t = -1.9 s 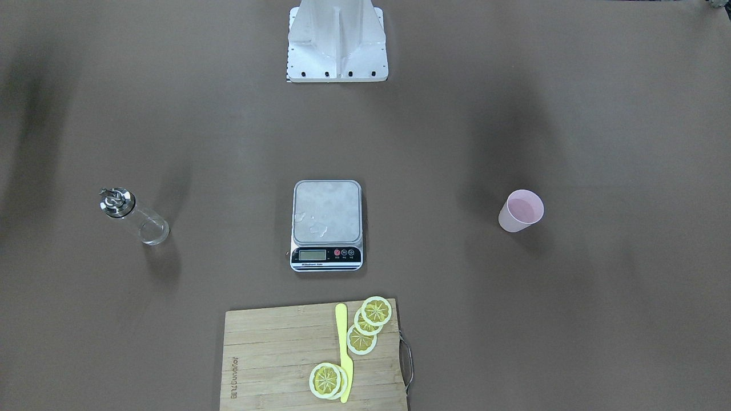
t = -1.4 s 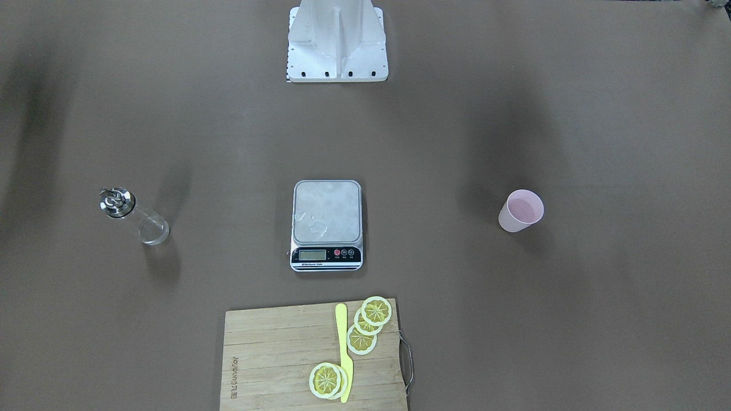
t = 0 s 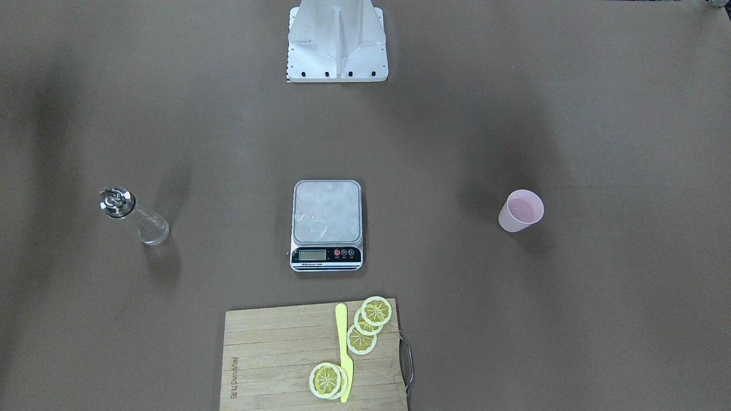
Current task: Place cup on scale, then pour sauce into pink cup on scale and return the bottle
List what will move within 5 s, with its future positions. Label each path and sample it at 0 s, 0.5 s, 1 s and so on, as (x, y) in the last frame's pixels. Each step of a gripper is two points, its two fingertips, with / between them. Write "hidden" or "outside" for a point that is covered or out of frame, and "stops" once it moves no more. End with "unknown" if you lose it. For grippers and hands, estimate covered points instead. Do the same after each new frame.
pink cup: (521, 210) (521, 210) (521, 210) (521, 210) (521, 210) (521, 210) (521, 210) (521, 210) (500, 209) (478, 208) (455, 207)
robot's left gripper: outside outside (727, 204)/(674, 182) (645, 205)/(600, 195) (595, 207)/(554, 201) (571, 204)/(538, 198) (559, 209)/(536, 205) (552, 214)/(536, 211) (542, 212)/(542, 212) (529, 210)/(528, 210) (477, 207)/(477, 207)

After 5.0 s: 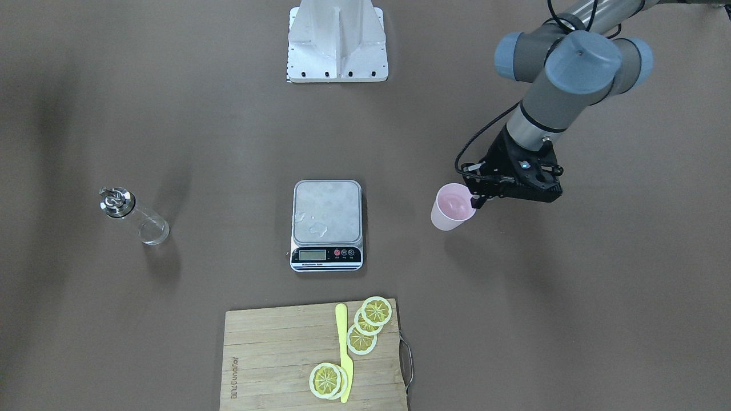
pink cup: (453, 207) (395, 195) (341, 184) (337, 188) (333, 191) (329, 194) (328, 197) stops
robot's left gripper: (472, 206)/(472, 206) (410, 191)/(410, 191) (361, 182)/(361, 182) (350, 188)/(349, 188) (350, 191)/(349, 191) (349, 192)/(348, 192) (347, 197)/(346, 197) (349, 198)/(335, 198) (415, 195)/(369, 187) (549, 224)/(499, 208) (706, 236)/(647, 215)

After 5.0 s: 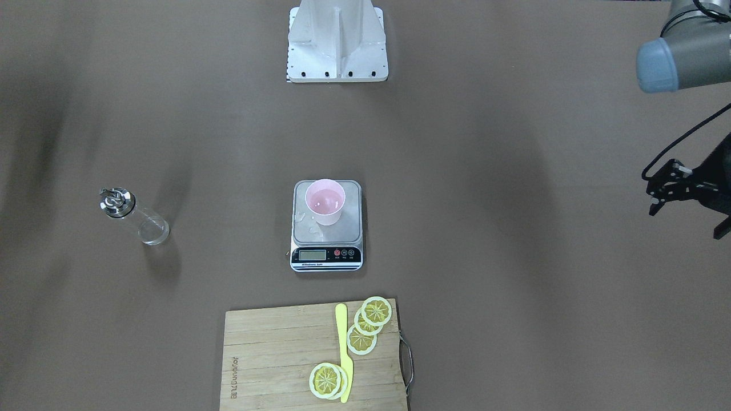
robot's left gripper: (711, 236)/(653, 214) outside/(681, 208) outside/(682, 208) outside/(681, 208) stops
robot's right gripper: outside (35, 194)/(2, 231) (75, 200)/(49, 234) (113, 202)/(86, 236) (126, 203)/(98, 237) (141, 209)/(112, 243) (146, 207)/(117, 242) (154, 200)/(127, 235) (162, 201)/(135, 235) (163, 208)/(144, 232) (157, 210)/(138, 236)

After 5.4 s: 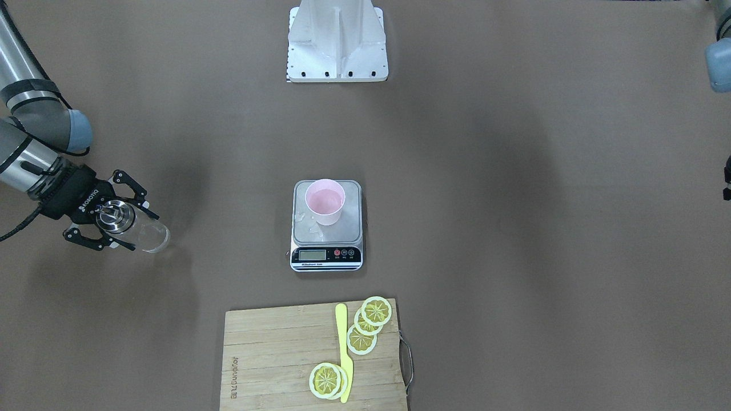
clear glass bottle with metal spout: (135, 226) (159, 216) (179, 207) (191, 203) (204, 199) (206, 195) (210, 182) (215, 168) (225, 168) (235, 169) (237, 174)
robot's left gripper: outside/(726, 198) outside outside outside outside outside outside outside outside stops
robot's right gripper: (156, 220)/(135, 246) (178, 219)/(154, 244) (203, 198)/(176, 219) (208, 196)/(183, 214) (214, 199)/(192, 214) (207, 196)/(187, 211) (207, 185)/(189, 199) (208, 168)/(194, 182) (219, 166)/(207, 181) (227, 168)/(218, 184) (227, 169)/(218, 186)

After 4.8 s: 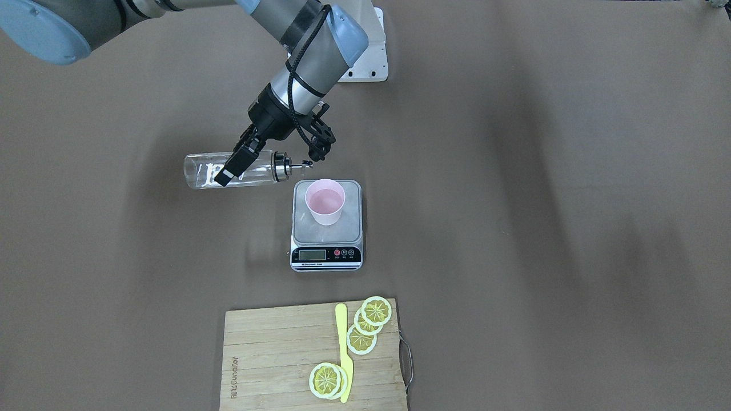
clear glass bottle with metal spout: (240, 170) (233, 178) (226, 186) (225, 183) (225, 179) (225, 174) (224, 169) (222, 162) stops
robot's right gripper: (228, 166)/(220, 183) (220, 175)/(210, 193) (213, 182)/(203, 200) (211, 180)/(201, 198) (207, 177)/(198, 195) (208, 170)/(202, 187) (209, 161)/(205, 179) (205, 153)/(201, 171) stops

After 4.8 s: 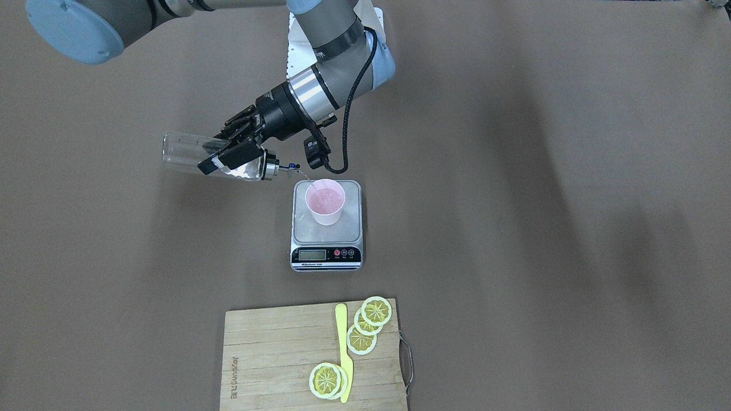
clear glass bottle with metal spout: (222, 158) (225, 159) (234, 164) (240, 179) (239, 193) (229, 202) (223, 201) (219, 199) (210, 194) (197, 191) (192, 199)
robot's right gripper: (205, 151)/(201, 169) (208, 153)/(204, 170) (220, 163)/(217, 180) (229, 184)/(224, 200) (230, 194)/(220, 210) (224, 200)/(208, 220) (227, 200)/(210, 223) (232, 199)/(214, 223) (220, 193)/(202, 218) (209, 187)/(190, 212) (205, 203)/(187, 228)

